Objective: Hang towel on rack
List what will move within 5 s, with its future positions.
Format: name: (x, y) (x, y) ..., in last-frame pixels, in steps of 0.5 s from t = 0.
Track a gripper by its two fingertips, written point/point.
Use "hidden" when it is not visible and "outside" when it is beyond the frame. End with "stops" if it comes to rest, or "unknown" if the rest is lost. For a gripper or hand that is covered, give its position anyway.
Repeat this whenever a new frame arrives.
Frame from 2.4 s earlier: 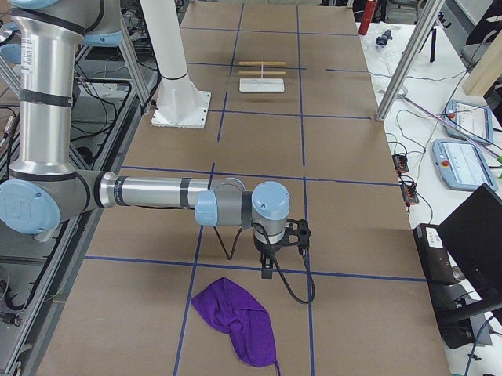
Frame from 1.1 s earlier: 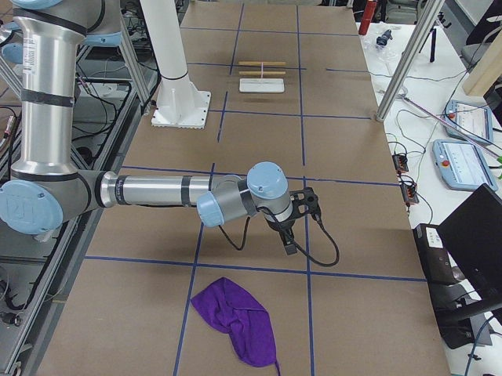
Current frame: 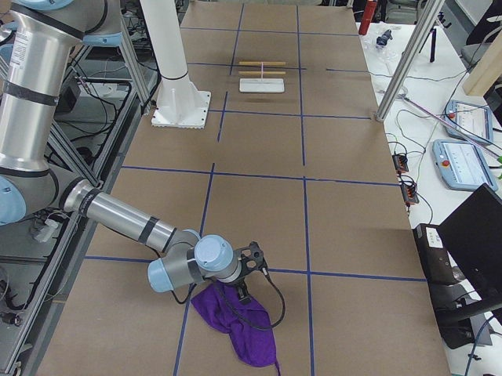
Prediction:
purple towel: (239, 320) (239, 320) (239, 320) (239, 319) (239, 318) (242, 305) (261, 245) (279, 185) (296, 127) (285, 111) (279, 101)
robot's left gripper: outside outside outside outside outside outside outside outside/(299, 4) (307, 20)/(306, 22) (297, 52)/(302, 52) (289, 72)/(295, 73)
robot's right gripper: (237, 271)/(247, 296) (230, 287)/(238, 307) (226, 293)/(234, 311) (229, 302)/(231, 306) (235, 299)/(235, 299) (255, 262)/(255, 262) (279, 188)/(280, 188) (306, 124)/(306, 124) (299, 90)/(299, 90) (288, 74)/(288, 74) (280, 59)/(281, 59)

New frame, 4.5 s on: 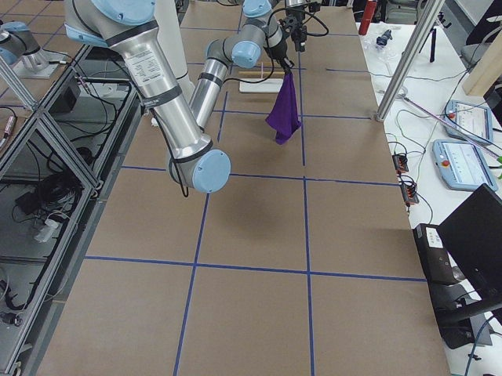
purple towel: (285, 110) (279, 101) (273, 91) (273, 91) (274, 91) (273, 90) (273, 89) (272, 82) hidden hidden hidden
robot's left gripper: (297, 53)/(301, 54) (289, 73)/(295, 74) (281, 78)/(288, 80) (277, 80)/(284, 82) (279, 84)/(281, 85) (279, 85)/(279, 85) (279, 82)/(279, 82) (276, 68)/(277, 68) (277, 57)/(277, 58) stops
robot's right gripper: (288, 73)/(288, 73) (280, 59)/(280, 59) (278, 55)/(278, 55) (279, 55)/(279, 55) (279, 55)/(279, 55) (279, 55)/(279, 55) (274, 61)/(280, 66) (274, 83)/(284, 96) (279, 115)/(290, 127) (279, 122)/(291, 134) (279, 122)/(291, 135)

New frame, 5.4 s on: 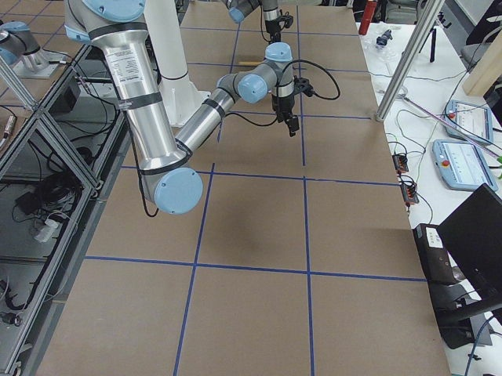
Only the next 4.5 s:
robot's left gripper: (277, 57)/(276, 58) (282, 50)/(277, 57) (295, 33)/(287, 41) (295, 14)/(288, 21) (286, 3)/(283, 10) outside/(277, 4) outside/(278, 0) stops
robot's right gripper: (281, 123)/(292, 136) (286, 130)/(296, 144) (289, 148)/(297, 164) (286, 190)/(291, 209) (278, 228)/(283, 254) (276, 236)/(279, 263) (278, 230)/(280, 256) stops

